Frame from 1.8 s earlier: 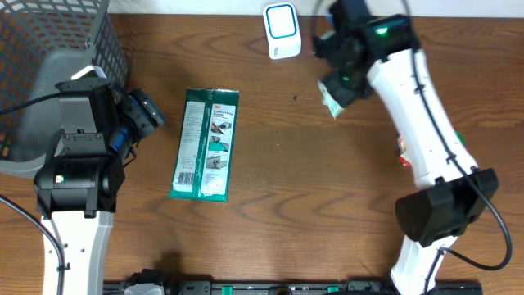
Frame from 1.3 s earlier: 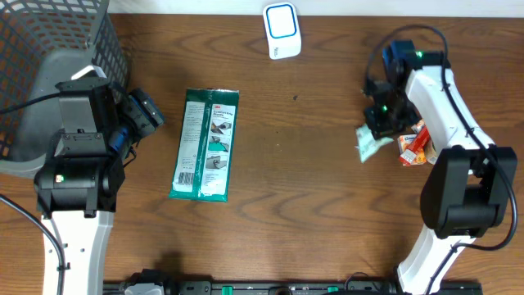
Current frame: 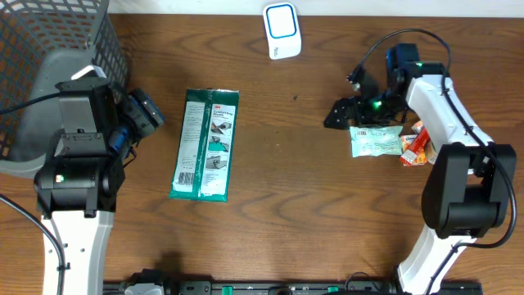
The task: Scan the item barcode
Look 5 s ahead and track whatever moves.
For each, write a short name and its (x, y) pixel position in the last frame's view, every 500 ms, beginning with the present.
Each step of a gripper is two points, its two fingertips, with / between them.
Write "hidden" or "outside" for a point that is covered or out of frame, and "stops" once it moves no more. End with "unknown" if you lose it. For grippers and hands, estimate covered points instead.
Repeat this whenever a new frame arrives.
large green 3M package: (205, 145) (205, 145) (205, 145) (205, 145) (215, 146) (227, 150) (236, 152) (238, 154) (242, 157) (255, 144) (263, 140)
robot's left gripper: (113, 118)/(148, 98) (133, 134)/(150, 125) (164, 136)/(181, 131) (169, 146)/(181, 144) (179, 150)/(190, 148) (196, 157)/(207, 155) (214, 160)/(225, 159) (215, 160)/(226, 159) (218, 159)/(230, 158) (167, 124)/(203, 114) (165, 124)/(202, 114)
robot's right gripper: (325, 124)/(351, 124) (284, 145)/(308, 140) (264, 148)/(292, 145) (247, 149)/(279, 147) (234, 155)/(267, 153) (230, 164)/(256, 162) (235, 171)/(250, 171) (239, 172)/(248, 172) (250, 174)/(250, 174) (261, 168)/(261, 168) (265, 157)/(265, 157)

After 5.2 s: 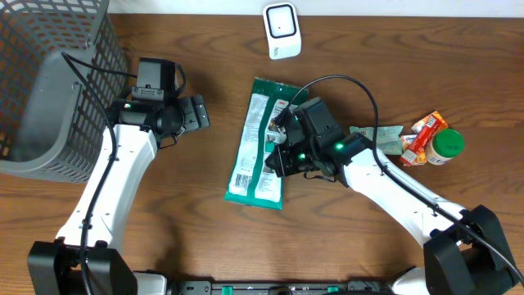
large green 3M package: (266, 143) (267, 145) (267, 146) (279, 142) (314, 105) (324, 52) (297, 19) (271, 19) (257, 31) (258, 26) (264, 20)
robot's right gripper: (268, 163)/(268, 163) (269, 165)/(269, 165) (269, 165)/(269, 165) (276, 165)/(276, 165) (312, 132)/(312, 132) (337, 76)/(337, 76) (300, 4)/(300, 4) (278, 13)/(278, 13) (270, 39)/(270, 39) (269, 39)/(269, 39) (275, 28)/(275, 28)

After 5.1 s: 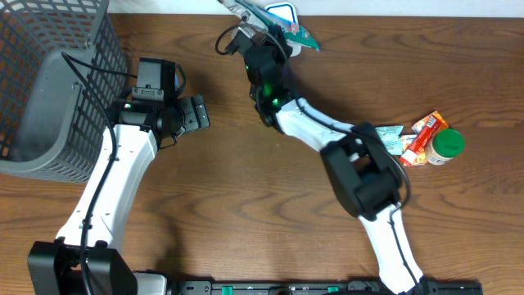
large green 3M package: (269, 20) (301, 29) (345, 126) (340, 139) (337, 147) stops
robot's right gripper: (278, 28)/(278, 28) (324, 59)/(324, 59) (351, 142)/(351, 142) (342, 155)/(377, 149) (342, 154)/(377, 148) (343, 154)/(378, 149) (349, 150)/(386, 142) (380, 164)/(432, 143) (374, 215)/(424, 193) (376, 172)/(435, 154) (372, 163)/(421, 156)

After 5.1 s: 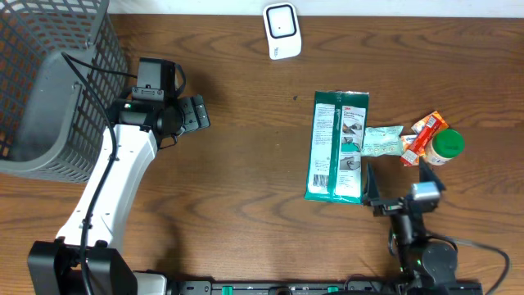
robot's left gripper: (165, 124)/(202, 114) (165, 124)/(202, 114) (165, 124)/(202, 114) (165, 124)/(202, 114) (165, 124)/(202, 114) (165, 124)/(202, 114) (165, 124)/(202, 114) (165, 124)/(202, 114) (165, 124)/(202, 114) (165, 124)/(202, 113) (147, 82)/(189, 71)

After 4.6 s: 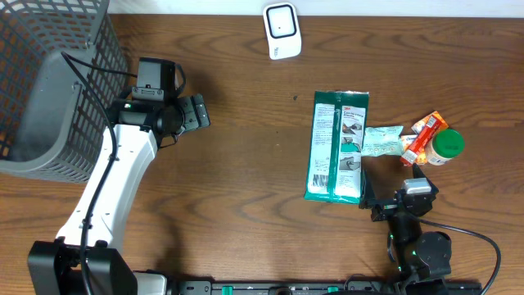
robot's left gripper: (165, 123)/(202, 112) (130, 79)/(175, 67) (34, 198)/(90, 186) (52, 224)/(102, 212) (63, 171)/(108, 164) (106, 160)/(143, 150) (124, 171)/(158, 159) stops

